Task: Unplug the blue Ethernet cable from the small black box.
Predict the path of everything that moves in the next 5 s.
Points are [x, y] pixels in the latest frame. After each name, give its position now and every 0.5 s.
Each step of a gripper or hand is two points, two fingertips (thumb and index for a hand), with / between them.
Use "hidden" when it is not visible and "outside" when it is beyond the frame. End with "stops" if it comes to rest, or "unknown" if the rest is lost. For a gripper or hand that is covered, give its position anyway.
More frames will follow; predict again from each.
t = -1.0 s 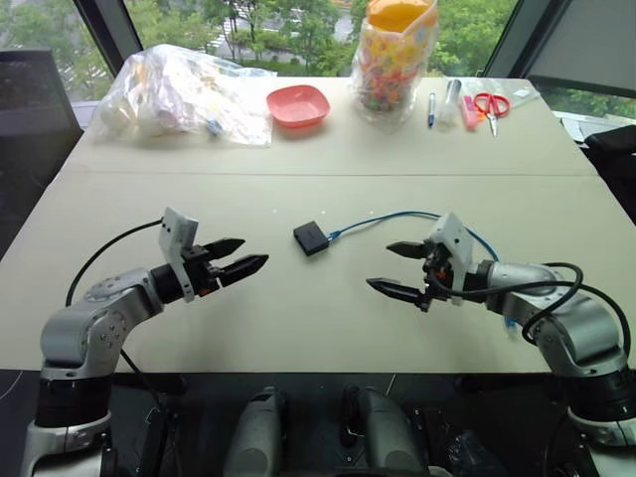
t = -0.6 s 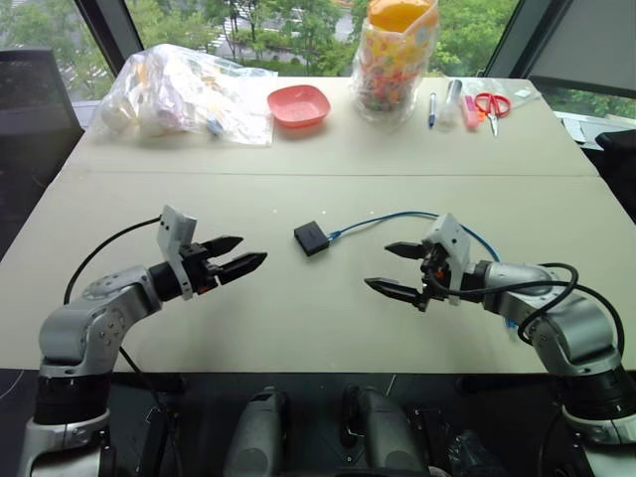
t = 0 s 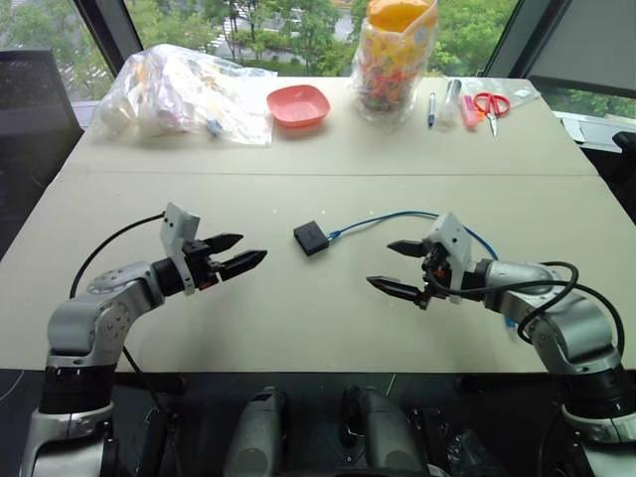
small black box: [311, 238] [303, 238] [289, 242] [292, 223] [299, 199] [302, 180] [281, 154] [294, 167] [297, 169] stops
blue Ethernet cable: [443, 238] [437, 235] [420, 245] [424, 240] [432, 234] [437, 228] [421, 209] [430, 215] [432, 216] stops
left gripper: [243, 236]/[267, 251] [231, 225]/[250, 249] [227, 257]/[252, 277] [251, 229]/[268, 246] [283, 196]/[290, 208] [308, 169]/[306, 178] [282, 139]/[286, 147] [301, 150]/[301, 159] [305, 152]/[304, 161] [309, 155]/[308, 164] [310, 153]/[309, 162]
right gripper: [387, 245]/[366, 278] [344, 198]/[334, 234] [311, 244]/[309, 251] [315, 226]/[313, 233] [321, 204]/[320, 211] [327, 185]/[324, 198] [337, 184]/[321, 187] [322, 182]/[316, 179] [322, 179]/[316, 177] [321, 176]/[316, 174] [327, 170]/[323, 172]
human hand on the left: outside outside [634, 187]/[631, 194] [633, 184]/[629, 192] [633, 180]/[629, 189] [623, 179]/[612, 193] [613, 179]/[601, 196] stops

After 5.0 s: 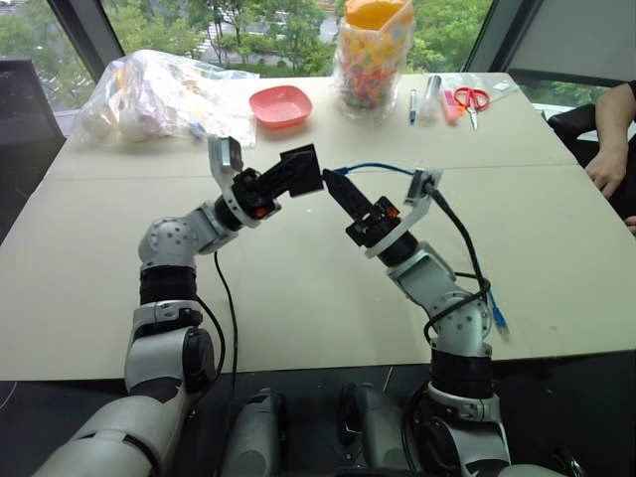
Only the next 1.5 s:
small black box: [302, 170] [256, 164] [302, 187] [319, 191]
blue Ethernet cable: [436, 217] [507, 196] [518, 223] [527, 243]
left gripper: [310, 153]/[309, 162] [259, 151]/[262, 159] [310, 178]/[310, 188] [326, 181]/[330, 191]
right gripper: [327, 170]/[323, 172] [405, 143]/[400, 145] [421, 182]/[412, 188] [429, 208]/[393, 225]

